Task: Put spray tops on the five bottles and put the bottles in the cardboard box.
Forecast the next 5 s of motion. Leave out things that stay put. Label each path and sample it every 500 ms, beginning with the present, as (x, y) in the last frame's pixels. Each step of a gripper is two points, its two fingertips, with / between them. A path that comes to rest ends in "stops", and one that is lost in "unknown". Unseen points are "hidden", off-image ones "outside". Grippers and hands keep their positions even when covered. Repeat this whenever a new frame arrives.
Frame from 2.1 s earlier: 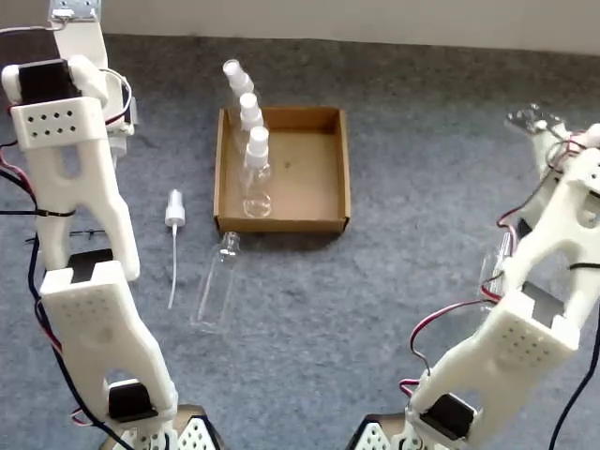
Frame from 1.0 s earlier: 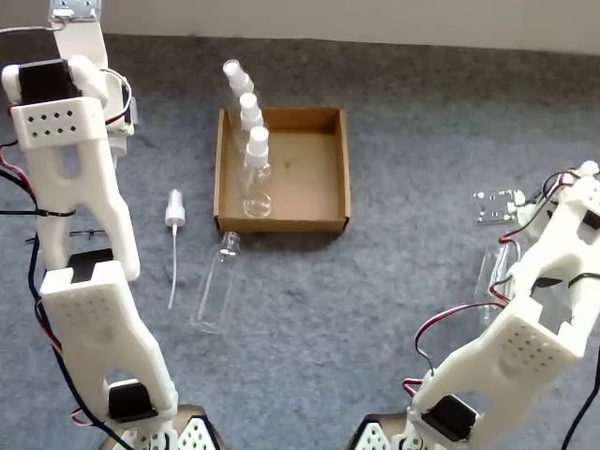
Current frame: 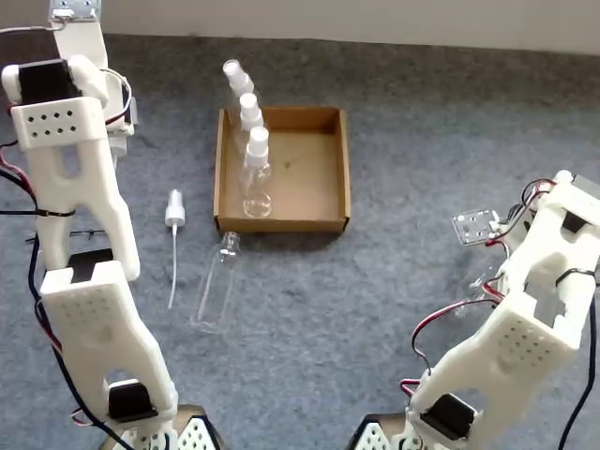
clear plastic bottle: (487, 286) (484, 297) hidden hidden (513, 263) (511, 263) (506, 261) stops
right gripper: (499, 286)/(526, 300) (488, 293)/(520, 307) (482, 285)/(517, 297) (476, 275)/(514, 285) (481, 242)/(527, 253) (483, 237)/(531, 249) (486, 242)/(533, 254) (487, 243)/(537, 256) stops

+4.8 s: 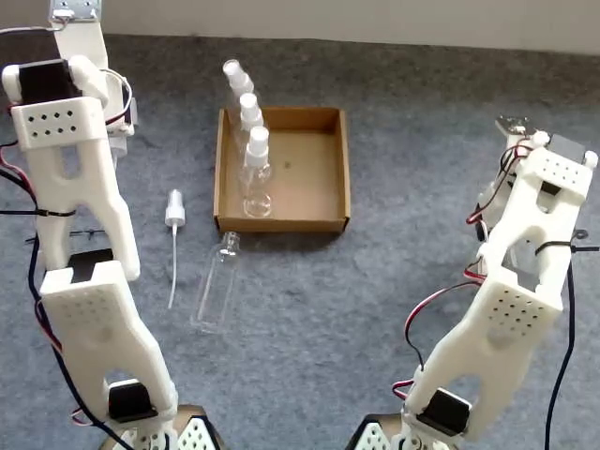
clear plastic bottle: (502, 259) (502, 259) (502, 259) (502, 259) (501, 255) (499, 253) hidden (422, 239) (373, 224) (337, 226) (309, 229)
white spray top with tube: hidden hidden hidden hidden hidden hidden hidden hidden hidden (203, 109) (261, 100)
left gripper: (101, 156)/(122, 154) (101, 156)/(122, 154) (101, 156)/(122, 154) (101, 156)/(122, 154) (101, 156)/(122, 154) (104, 162)/(124, 160) (116, 183)/(134, 181) (133, 196)/(151, 196) (152, 136)/(175, 138) (194, 83)/(229, 89) (258, 63)/(299, 74)
right gripper: (486, 242)/(540, 256) (486, 241)/(539, 255) (486, 240)/(537, 253) (486, 238)/(534, 251) (486, 238)/(521, 248) (482, 222)/(514, 231) (458, 206)/(492, 211) (408, 217)/(445, 213) (355, 213)/(394, 202) (316, 218)/(357, 200) (284, 223)/(326, 198)

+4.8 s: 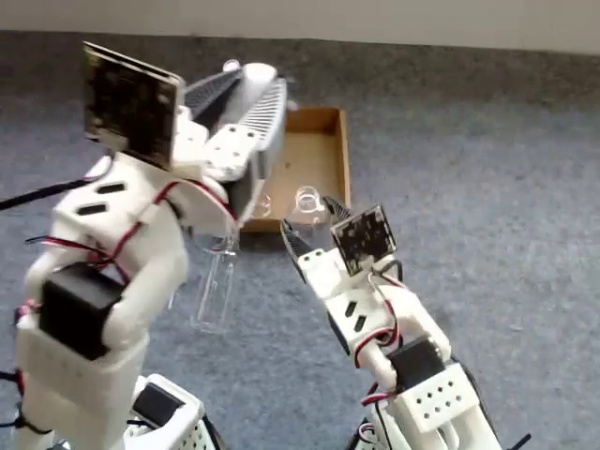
clear plastic bottle: (308, 228) (310, 232) (312, 236) (314, 238) stops
white spray top with tube: (246, 105) (285, 92) (324, 79) (322, 114) (319, 150) (317, 181) (320, 190) (325, 190) hidden hidden hidden
left gripper: (240, 69)/(282, 80) (284, 54)/(324, 65) (328, 38)/(367, 50) (323, 80)/(359, 91) (317, 121)/(351, 132) (312, 157)/(344, 169) (310, 167)/(341, 183) (315, 162)/(346, 176) stops
right gripper: (283, 220)/(325, 197) (284, 226)/(327, 199) (285, 232)/(329, 201) (289, 233)/(334, 202) (294, 235)/(338, 203) (298, 237)/(343, 204) (299, 238)/(345, 204) (299, 237)/(344, 204) stops

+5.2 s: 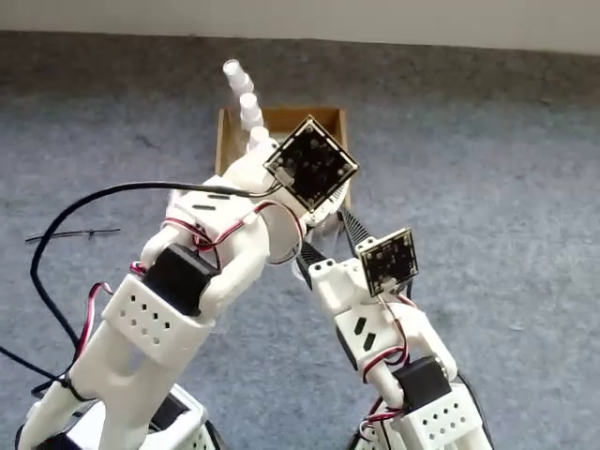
clear plastic bottle: (318, 239) (314, 192) (309, 144) (304, 106) (304, 115) (307, 126) (308, 128) (311, 128) (314, 127) stops
white spray top with tube: hidden hidden (311, 92) (305, 65) (304, 79) (307, 94) (309, 97) (312, 96) (317, 95) stops
left gripper: (319, 163)/(348, 179) (222, 172)/(250, 178) (124, 181)/(152, 177) (116, 190)/(141, 186) stops
right gripper: (297, 237)/(341, 208) (291, 184)/(336, 161) (285, 131)/(330, 114) (283, 89)/(324, 79) (284, 100)/(324, 89) (287, 112)/(326, 102) (289, 114)/(328, 104) (292, 113)/(332, 104) (296, 112)/(337, 105) (298, 118)/(342, 109) (297, 104)/(343, 96)

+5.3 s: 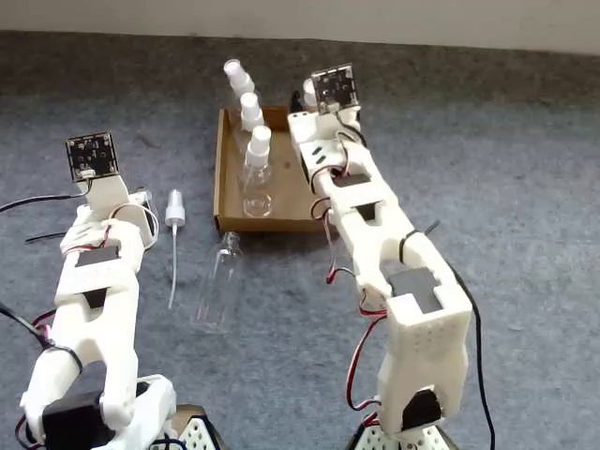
clear plastic bottle: (217, 285) (217, 285) (217, 285) (217, 285) (219, 287) (238, 288) (323, 273) (457, 239) (450, 253) (452, 257) (455, 259)
left gripper: (118, 192)/(143, 188) (118, 192)/(143, 188) (118, 192)/(143, 188) (60, 198)/(85, 193) (0, 204)/(22, 199) outside outside (63, 193)/(93, 190) (152, 197)/(178, 202) (161, 212)/(188, 215) (162, 213)/(184, 216)
right gripper: (296, 92)/(342, 84) (297, 67)/(345, 61) (264, 87)/(314, 77) (217, 212)/(260, 202) (204, 272)/(242, 270) (220, 279)/(253, 275) (301, 262)/(337, 255) (443, 230)/(479, 232) (434, 245)/(466, 247) (436, 247)/(468, 249) (440, 253)/(472, 256)

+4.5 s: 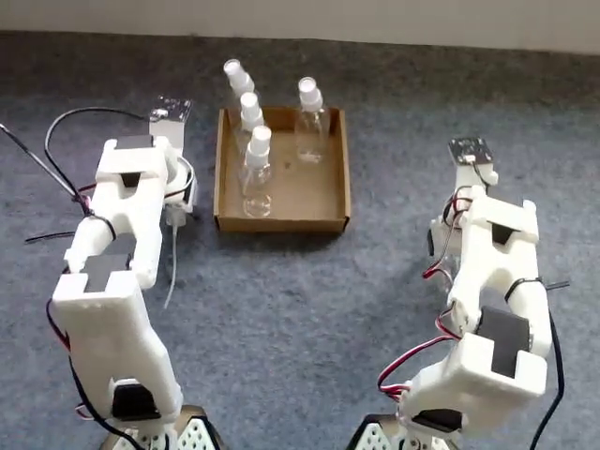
clear plastic bottle: (452, 257) (455, 259) (458, 261) (458, 260) (457, 260) (432, 243) (392, 215) (352, 187) (327, 212) (320, 229) (321, 233)
white spray top with tube: (174, 232) (171, 235) (168, 240) (165, 250) (164, 254) (161, 241) (155, 219) (149, 197) (181, 132) (296, 90) (367, 82)
left gripper: (161, 212)/(188, 215) (162, 213)/(184, 216) (162, 216)/(180, 219) (159, 225)/(178, 228) (157, 229)/(177, 232) (153, 214)/(176, 217) (147, 189)/(173, 193) (140, 164)/(170, 169) (174, 91)/(220, 93) (297, 50)/(338, 60) (374, 42)/(410, 56)
right gripper: (436, 247)/(468, 249) (440, 253)/(472, 256) (442, 257)/(475, 260) (442, 251)/(476, 255) (442, 248)/(475, 252) (416, 228)/(452, 229) (372, 196)/(416, 191) (328, 164)/(379, 154) (301, 199)/(347, 180) (296, 224)/(339, 195) (296, 223)/(346, 199)

